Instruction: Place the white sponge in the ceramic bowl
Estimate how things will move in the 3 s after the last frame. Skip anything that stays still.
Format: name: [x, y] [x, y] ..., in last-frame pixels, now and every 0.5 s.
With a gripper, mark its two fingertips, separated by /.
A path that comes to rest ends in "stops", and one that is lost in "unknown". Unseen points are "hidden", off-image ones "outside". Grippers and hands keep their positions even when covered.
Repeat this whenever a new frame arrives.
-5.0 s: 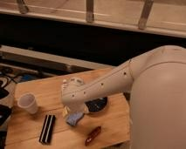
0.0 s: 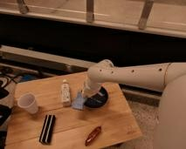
pale blue-white sponge: [80, 101] [82, 97] [85, 93] [89, 88] [92, 93] [94, 99] [94, 99]
robot's right gripper: [82, 95]/[88, 95] [81, 96]/[90, 96] [93, 85]/[94, 85] [92, 81]/[101, 84] [87, 81]/[106, 86] [87, 82]/[106, 87] [86, 83]/[105, 87]

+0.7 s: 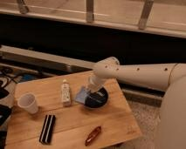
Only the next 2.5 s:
pale blue-white sponge: [83, 95] [87, 91] [91, 89] [93, 96] [94, 99] [94, 99]
robot's right gripper: [86, 91]/[90, 92] [96, 82]/[99, 83] [89, 82]/[103, 86] [87, 81]/[106, 86] [86, 83]/[106, 87] [86, 84]/[105, 88]

